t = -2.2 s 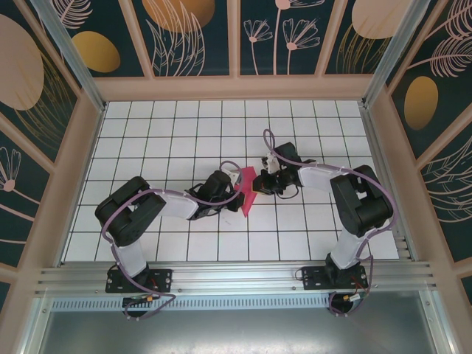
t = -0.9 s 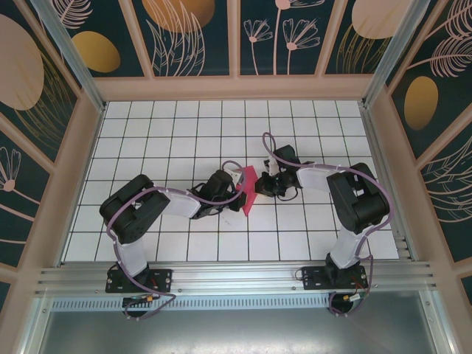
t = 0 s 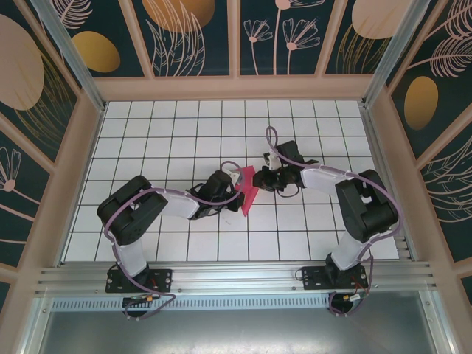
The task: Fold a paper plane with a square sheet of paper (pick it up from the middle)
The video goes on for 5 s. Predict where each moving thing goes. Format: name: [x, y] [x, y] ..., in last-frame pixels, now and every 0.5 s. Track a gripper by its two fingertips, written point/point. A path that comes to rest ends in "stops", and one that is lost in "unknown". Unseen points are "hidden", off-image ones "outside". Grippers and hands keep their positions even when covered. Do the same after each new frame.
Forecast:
robot's right gripper: [252, 185]/[254, 185] [252, 193]/[253, 193] [253, 193]/[254, 194] [255, 192]/[256, 192] [255, 181]/[256, 181] [256, 185]/[257, 186] [255, 188]/[257, 189] [252, 197]/[254, 197] [250, 198]/[252, 199] [250, 204]/[251, 205] [244, 208]/[246, 208]

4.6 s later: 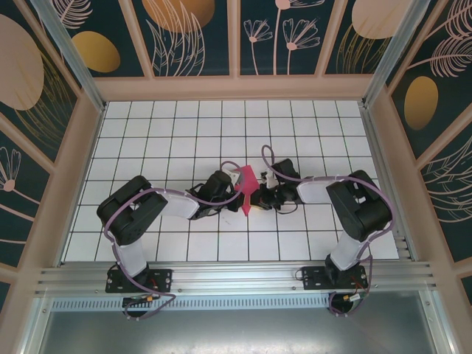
robot's left gripper: [242, 198]/[243, 198] [242, 198]/[243, 198] [242, 198]/[242, 198] [242, 198]/[242, 198] [242, 198]/[242, 198] [242, 198]/[242, 198] [242, 198]/[242, 198] [234, 195]/[241, 196] [240, 185]/[240, 185] [239, 196]/[239, 196] [239, 196]/[239, 196]
robot's right gripper: [249, 204]/[251, 204] [245, 209]/[246, 209] [244, 207]/[245, 208] [244, 213]/[245, 214] [243, 213]/[245, 213] [244, 214]/[245, 215] [251, 189]/[253, 190] [250, 192]/[251, 192] [249, 192]/[251, 192] [249, 190]/[251, 191] [251, 183]/[252, 184]

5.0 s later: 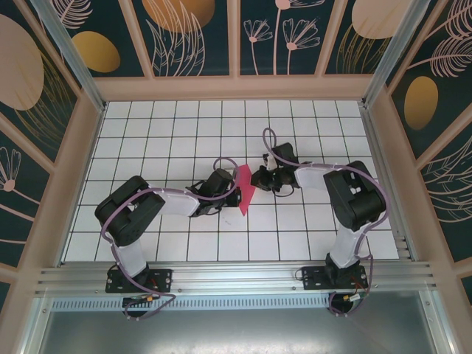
robot's left gripper: [239, 196]/[239, 196] [238, 196]/[239, 196] [238, 196]/[239, 196] [238, 195]/[239, 195] [238, 195]/[238, 195] [238, 195]/[238, 195] [238, 195]/[238, 195] [238, 195]/[238, 195] [238, 195]/[238, 195] [241, 195]/[243, 195] [230, 183]/[241, 184]
robot's right gripper: [251, 183]/[252, 184] [252, 184]/[253, 185] [251, 183]/[253, 183] [246, 194]/[248, 195] [247, 199]/[248, 200] [246, 207]/[247, 208] [241, 207]/[242, 208] [240, 210]/[242, 211] [241, 211]/[244, 212] [264, 181]/[270, 185] [257, 176]/[264, 180]

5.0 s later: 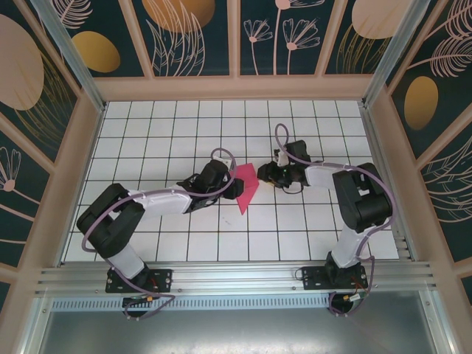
pink folded paper: [245, 184] [244, 184] [244, 184] [242, 186] [240, 188] [239, 189] stops
robot's left gripper: [230, 183]/[241, 184] [230, 189]/[237, 189] [230, 190]/[236, 191] [227, 186]/[237, 187] [235, 191]/[246, 195] [232, 201]/[243, 206] [237, 198]/[242, 200] [239, 198]/[240, 199] [236, 198]/[237, 198] [235, 197]/[235, 197] [231, 199]/[231, 199]
robot's right gripper: [257, 176]/[264, 180] [253, 178]/[259, 181] [250, 177]/[255, 180] [251, 182]/[251, 182] [245, 184]/[246, 184] [246, 184]/[247, 184] [246, 183]/[247, 184] [246, 183]/[247, 184] [249, 172]/[254, 175] [250, 178]/[252, 179] [245, 186]/[246, 186]

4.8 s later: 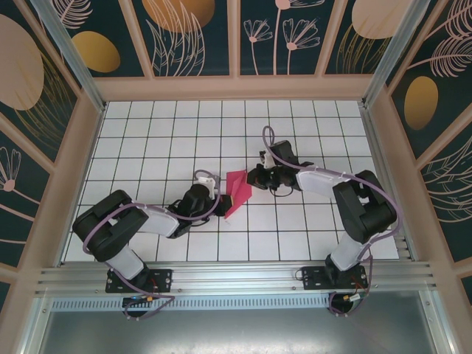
robot's left gripper: [232, 199]/[232, 199] [230, 199]/[230, 199] [227, 199]/[227, 198] [227, 199]/[227, 199] [226, 198]/[226, 198] [225, 198]/[226, 198] [227, 198]/[228, 198] [227, 198]/[228, 198] [227, 198]/[228, 198] [227, 198]/[228, 198] [221, 195]/[227, 194]
robot's right gripper: [246, 182]/[248, 182] [246, 191]/[247, 191] [247, 190]/[248, 190] [245, 190]/[247, 190] [246, 189]/[247, 189] [245, 189]/[247, 189] [245, 187]/[246, 187] [241, 181]/[243, 181] [233, 186]/[234, 186] stops

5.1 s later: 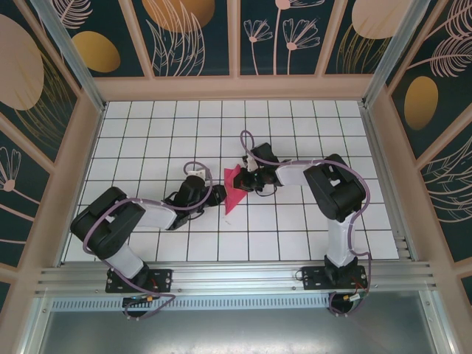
robot's left gripper: [218, 191]/[225, 190] [223, 188]/[228, 187] [226, 187]/[226, 187] stops
robot's right gripper: [234, 186]/[234, 187] [234, 186]/[234, 186] [234, 185]/[235, 186] [232, 179]/[233, 180] [229, 195]/[230, 195] [229, 198]/[230, 199] [228, 201]/[229, 201] [230, 203]/[231, 203] stops

